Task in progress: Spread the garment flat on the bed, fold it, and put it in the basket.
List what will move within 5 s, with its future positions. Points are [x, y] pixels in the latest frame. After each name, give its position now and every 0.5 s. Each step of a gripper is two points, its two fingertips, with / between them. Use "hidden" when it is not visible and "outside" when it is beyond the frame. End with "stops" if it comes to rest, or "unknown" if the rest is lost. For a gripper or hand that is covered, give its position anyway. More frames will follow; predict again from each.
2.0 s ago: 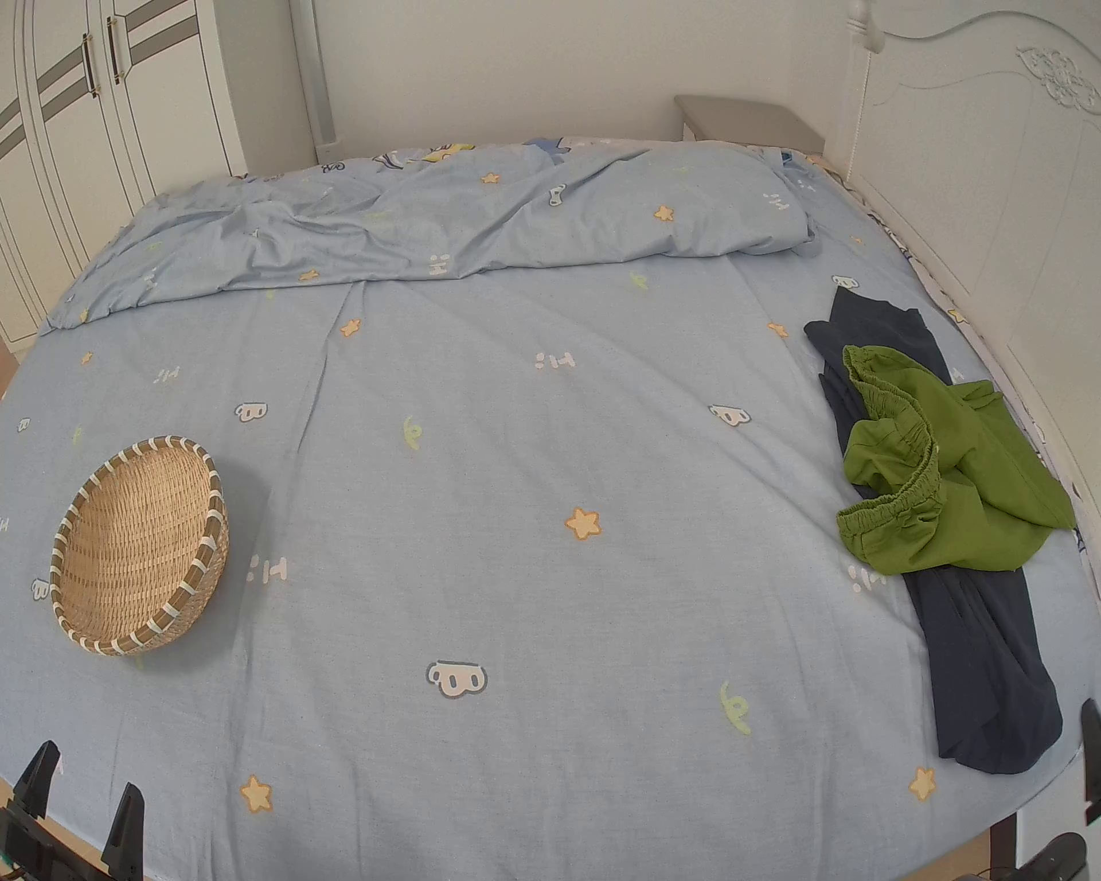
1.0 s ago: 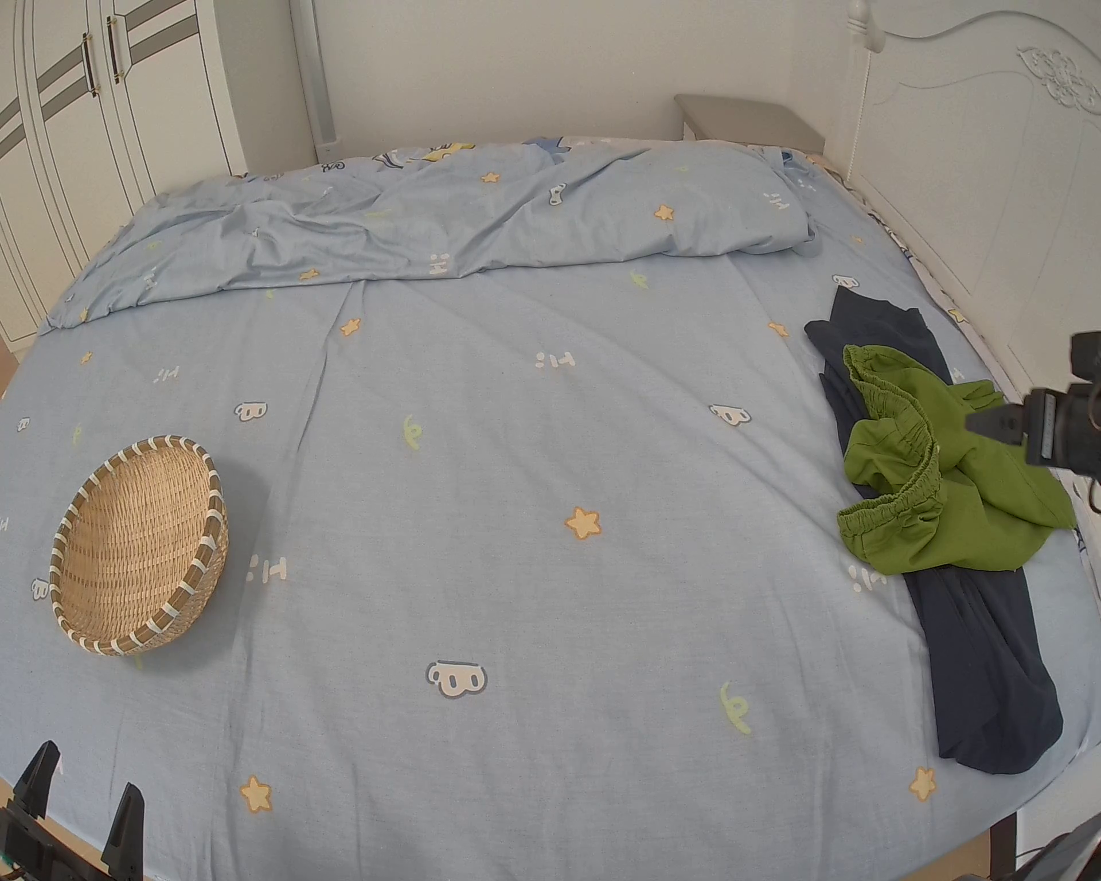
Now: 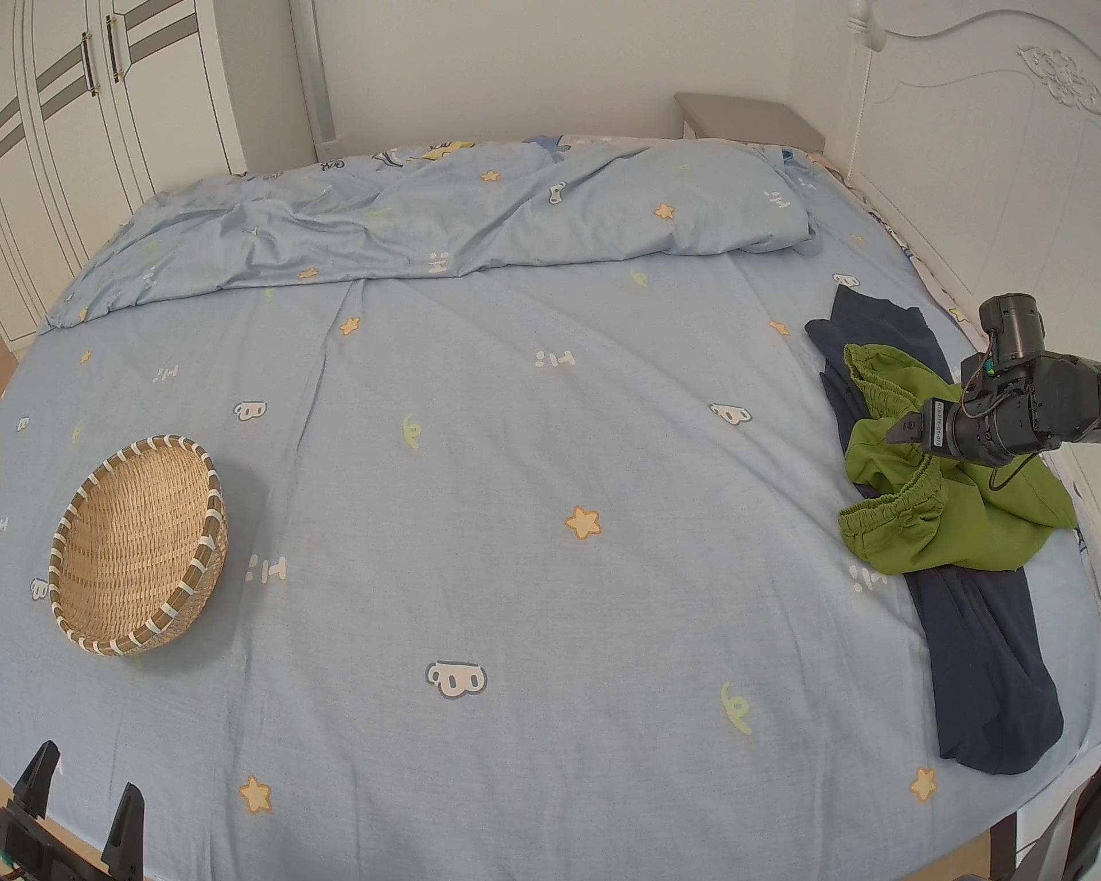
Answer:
green shorts: [944, 468] [943, 468] [927, 479] [911, 491] [862, 506] [742, 519] [650, 557] stops
robot's left gripper: [50, 738]/[128, 782] [50, 738]/[128, 782] [50, 738]/[128, 782] [50, 738]/[128, 782] [50, 738]/[128, 782] [50, 738]/[128, 782] [50, 738]/[129, 783] [50, 737]/[128, 782] [20, 650]/[72, 720] [226, 624]/[271, 673] [368, 628]/[415, 658]
robot's right gripper: [885, 441]/[949, 452] [907, 444]/[913, 445] [889, 409]/[895, 411] [827, 393]/[834, 395] [740, 429]/[750, 429] [578, 335]/[590, 338] [418, 402]/[524, 413] [470, 451]/[580, 460] [670, 435]/[755, 457] [784, 443]/[850, 471] [816, 462]/[877, 488]

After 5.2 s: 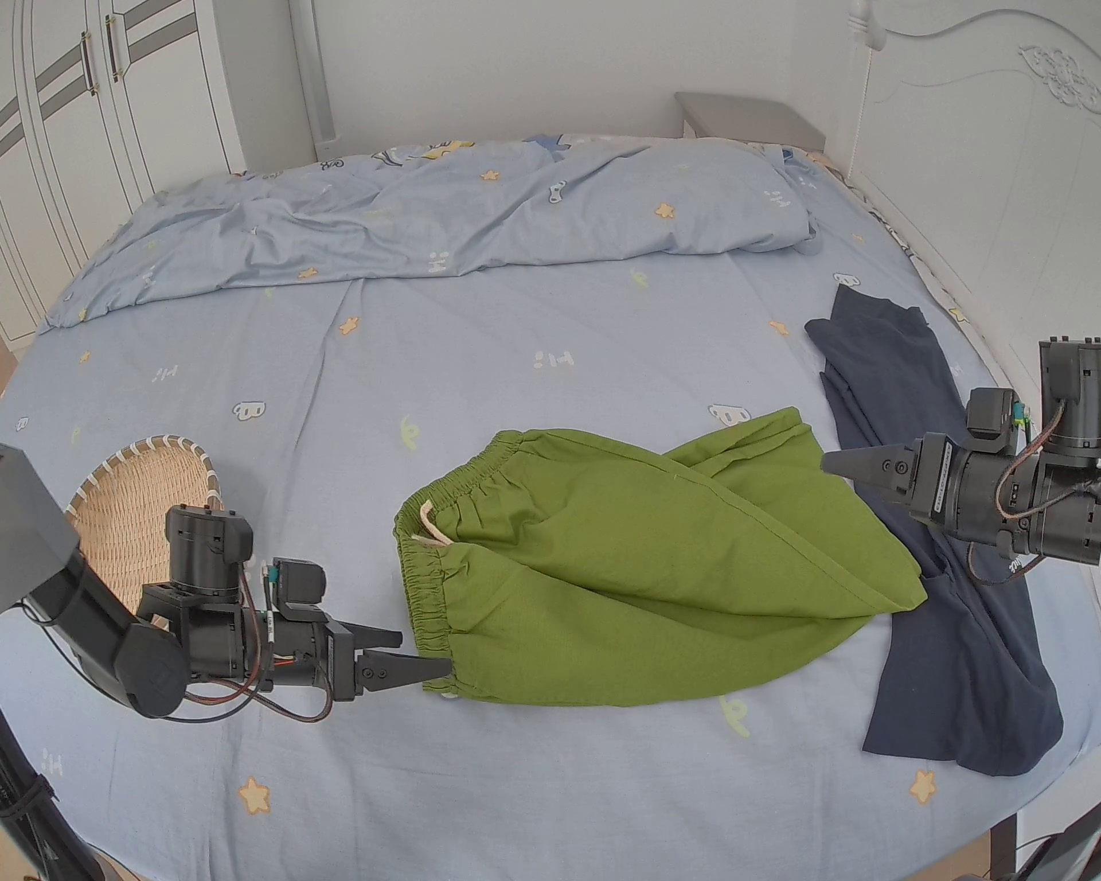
green shorts: [647, 561] [647, 561] [647, 562] [634, 567] [603, 579] [576, 593] [549, 607] stops
robot's left gripper: [396, 631]/[442, 659] [421, 643]/[466, 672] [434, 648]/[472, 675] [444, 667]/[449, 668] [339, 670]/[340, 665] [280, 689]/[281, 684] [267, 693]/[268, 689] stops
robot's right gripper: [819, 466]/[879, 491] [816, 471]/[876, 496] [815, 472]/[876, 498] [816, 471]/[876, 496] [809, 488]/[867, 511] [812, 596]/[863, 608] [812, 710]/[866, 703] [780, 709]/[830, 706] [779, 705]/[828, 707] [774, 688]/[811, 695] [799, 691]/[801, 692]

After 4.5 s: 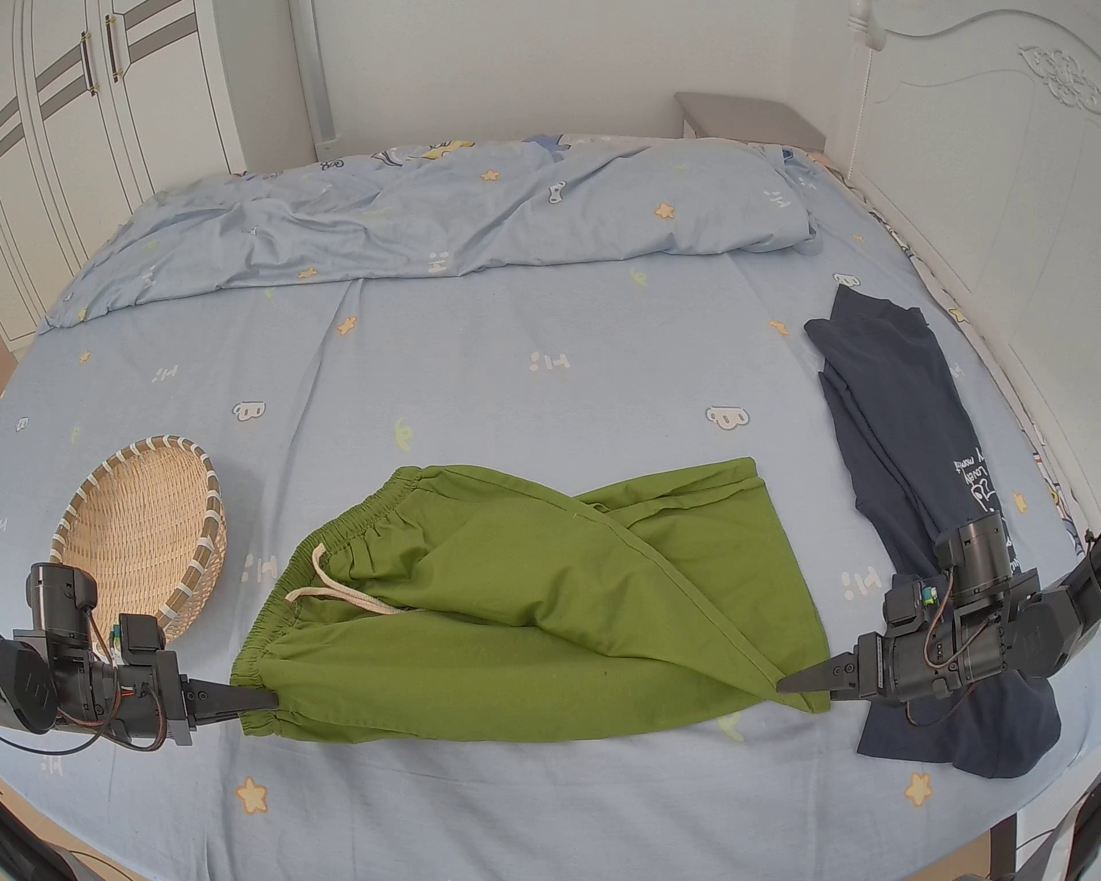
robot's right gripper: [774, 688]/[811, 695] [799, 691]/[801, 692] [796, 525]/[798, 527] [772, 374]/[797, 401] [786, 408]/[827, 454] [858, 553]/[888, 575] [829, 647]/[859, 646] [794, 666]/[829, 664] [777, 666]/[814, 666] [763, 679]/[800, 677] [770, 680]/[785, 682]

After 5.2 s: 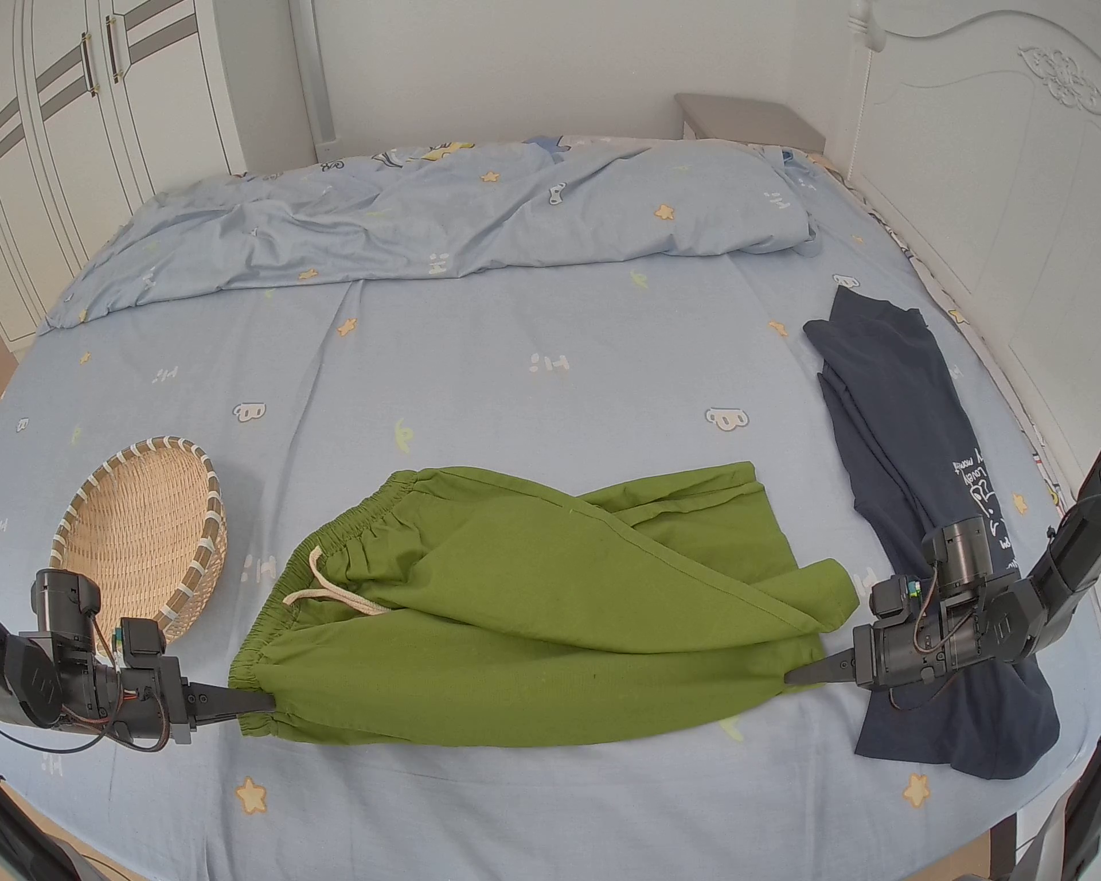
green shorts: [549, 611] [545, 651] [541, 691] [540, 712] stops
robot's left gripper: [264, 697]/[265, 694] [262, 713]/[263, 709] [243, 756]/[246, 754] [243, 798]/[246, 796] [240, 816]/[262, 808] [217, 794]/[252, 781] [165, 649]/[201, 636] [255, 531]/[312, 505] [344, 563]/[406, 544] [370, 570]/[402, 560] [372, 543]/[377, 540]
robot's right gripper: [784, 678]/[787, 678] [804, 695]/[807, 695] [822, 786]/[825, 785] [813, 820]/[816, 819] [800, 838]/[819, 827] [809, 817]/[843, 796] [879, 690]/[911, 678] [893, 527]/[921, 524] [858, 538]/[896, 524] stops

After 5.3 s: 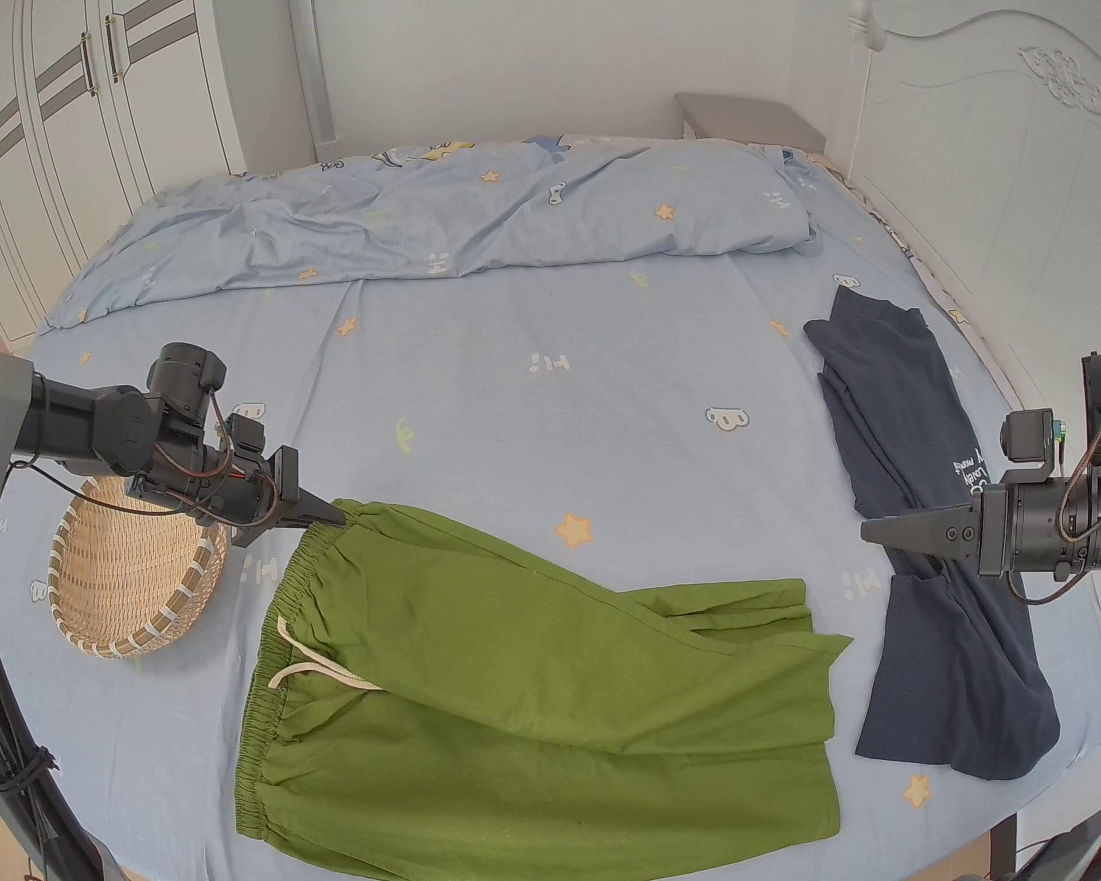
green shorts: [530, 709] [525, 704] [525, 704] [525, 704] [525, 704] [525, 704] [526, 701] [535, 687] [546, 657] [553, 623] [550, 612]
robot's left gripper: [331, 516]/[336, 513] [314, 508]/[318, 505] [311, 504]/[315, 501] [311, 505]/[315, 501] [312, 504]/[316, 501] [311, 504]/[315, 501] [311, 505]/[315, 502] [306, 501]/[310, 498] [298, 481]/[302, 478] [282, 447]/[286, 444] [277, 434]/[281, 431]
robot's right gripper: [860, 532]/[897, 520] [840, 591]/[883, 583] [807, 637]/[851, 629] [790, 641]/[835, 634] [779, 645]/[820, 639] [795, 644]/[802, 643] [810, 630]/[813, 629] [832, 594]/[836, 594] [843, 479]/[847, 479] [794, 360]/[799, 361] [756, 334]/[761, 335]

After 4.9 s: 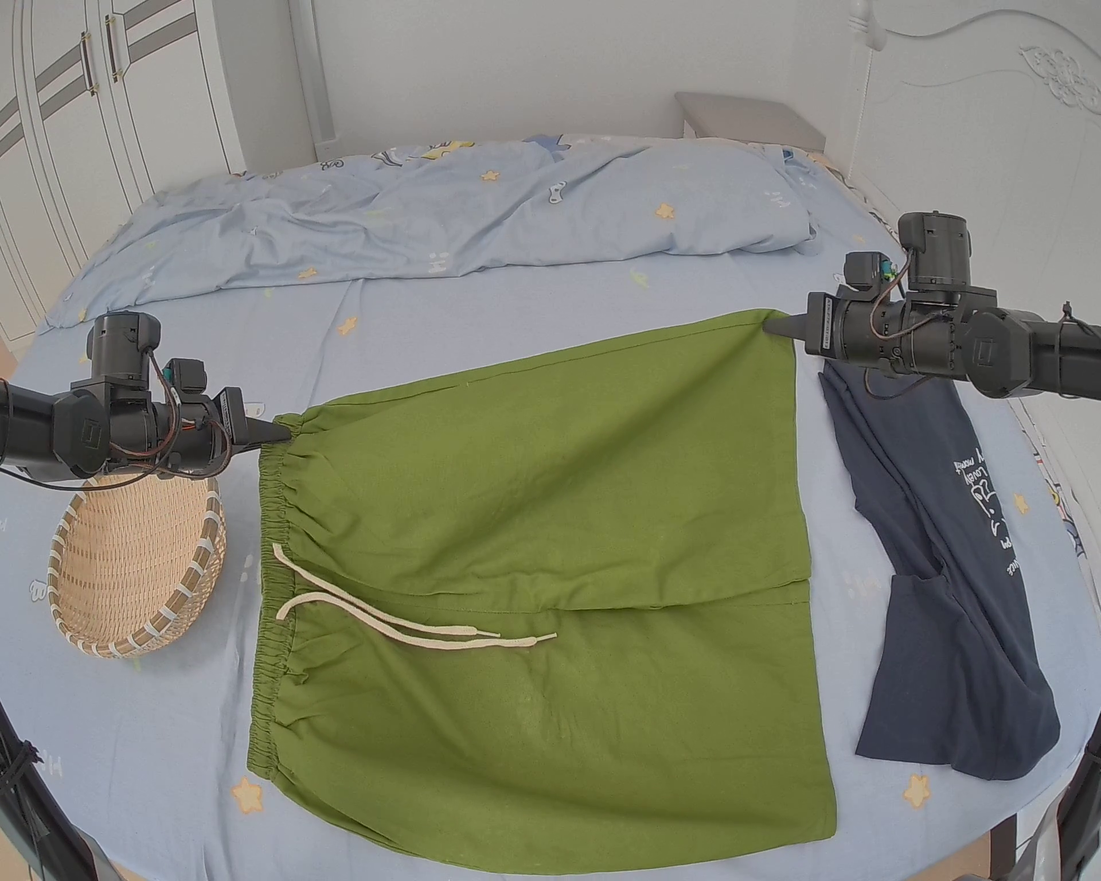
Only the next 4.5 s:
green shorts: [550, 611] [546, 616] [544, 624] [544, 635] stops
robot's left gripper: [277, 432]/[281, 429] [277, 437]/[281, 434] [270, 450]/[309, 425] [262, 450]/[306, 414] [243, 583]/[286, 539] [245, 743]/[290, 729] [254, 765]/[297, 751] [274, 748]/[296, 742] [266, 758]/[270, 757] [257, 757]/[262, 757]
robot's right gripper: [762, 329]/[767, 330] [749, 352]/[754, 353] [713, 373]/[761, 379] [734, 377]/[790, 387] [790, 525]/[846, 533] [829, 622]/[881, 616] [841, 621]/[892, 613] [842, 623]/[892, 615] [840, 662]/[892, 651] [827, 792]/[874, 772]

